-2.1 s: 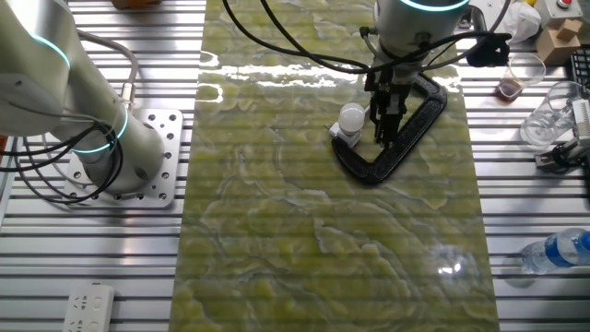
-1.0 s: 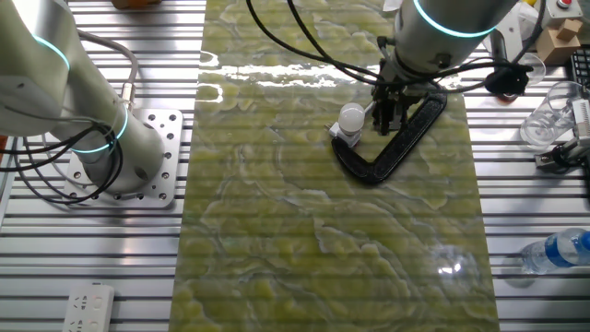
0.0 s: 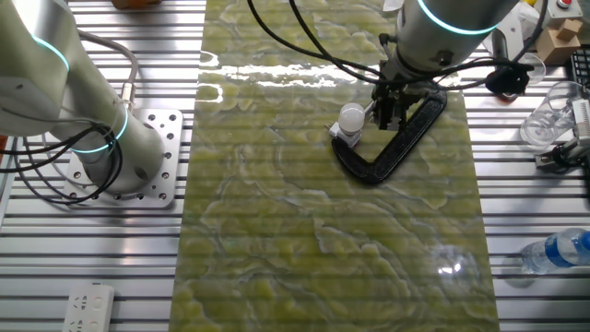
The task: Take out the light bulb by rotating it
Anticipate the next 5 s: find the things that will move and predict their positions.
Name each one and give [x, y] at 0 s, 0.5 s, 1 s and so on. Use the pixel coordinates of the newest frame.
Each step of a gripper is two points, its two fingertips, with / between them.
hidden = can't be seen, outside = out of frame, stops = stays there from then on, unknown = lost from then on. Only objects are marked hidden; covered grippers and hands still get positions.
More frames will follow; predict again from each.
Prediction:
gripper: [375, 120]/[375, 120] [376, 121]/[376, 121] [374, 121]/[374, 121] [376, 121]/[376, 121] [373, 116]/[373, 116] [364, 101]/[365, 114] [356, 98]/[359, 116] [354, 98]/[360, 124] [356, 101]/[362, 128] [356, 102]/[360, 129] [354, 107]/[357, 133]

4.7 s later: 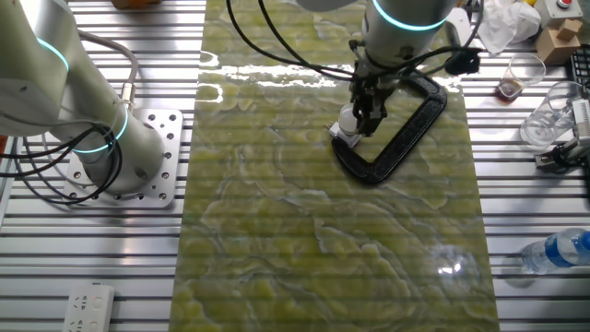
gripper: [355, 104]/[359, 131] [352, 108]/[355, 134] [352, 108]/[356, 133] [351, 109]/[356, 134] [351, 111]/[356, 133] [350, 113]/[356, 132] [349, 113]/[357, 132] [346, 114]/[359, 131] stops

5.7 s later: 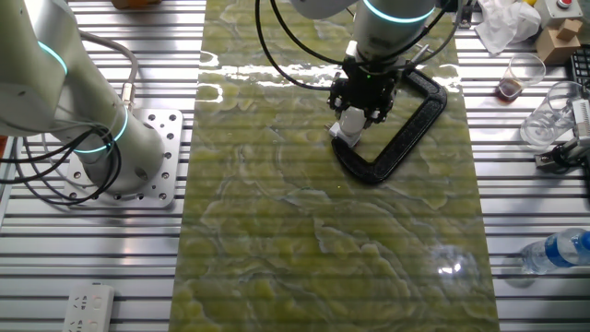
gripper: [342, 118]/[363, 125] [341, 119]/[363, 124] [341, 120]/[363, 123] [341, 119]/[363, 123] [339, 116]/[367, 124] [337, 109]/[370, 128] [342, 105]/[365, 133] [346, 103]/[361, 136] [349, 109]/[358, 134] stops

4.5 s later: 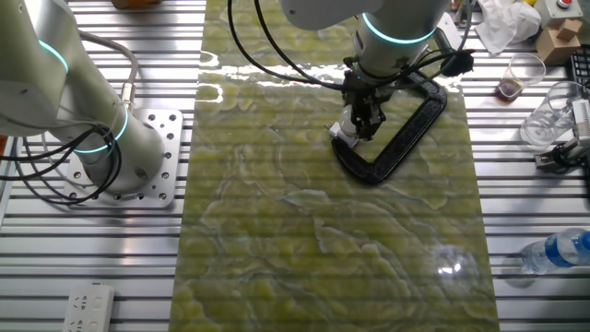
gripper: [348, 110]/[358, 135] [349, 112]/[357, 135] [349, 114]/[357, 133] [346, 115]/[359, 132] [344, 117]/[361, 130] [342, 119]/[362, 128] [342, 120]/[363, 126] stops

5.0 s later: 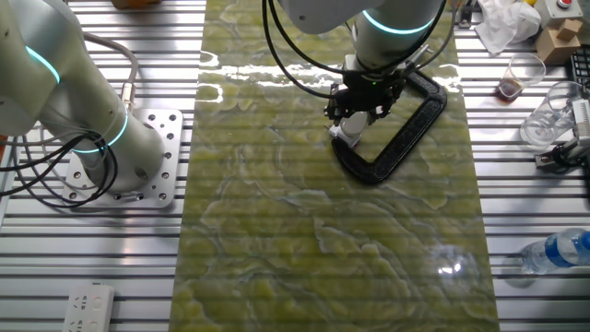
gripper: [341, 123]/[364, 123] [339, 122]/[367, 123] [339, 118]/[367, 125] [341, 113]/[365, 129] [345, 110]/[362, 132] [348, 109]/[359, 134] [350, 110]/[358, 135] [350, 113]/[357, 133] [349, 114]/[358, 133] [347, 115]/[360, 132] [344, 117]/[362, 130]

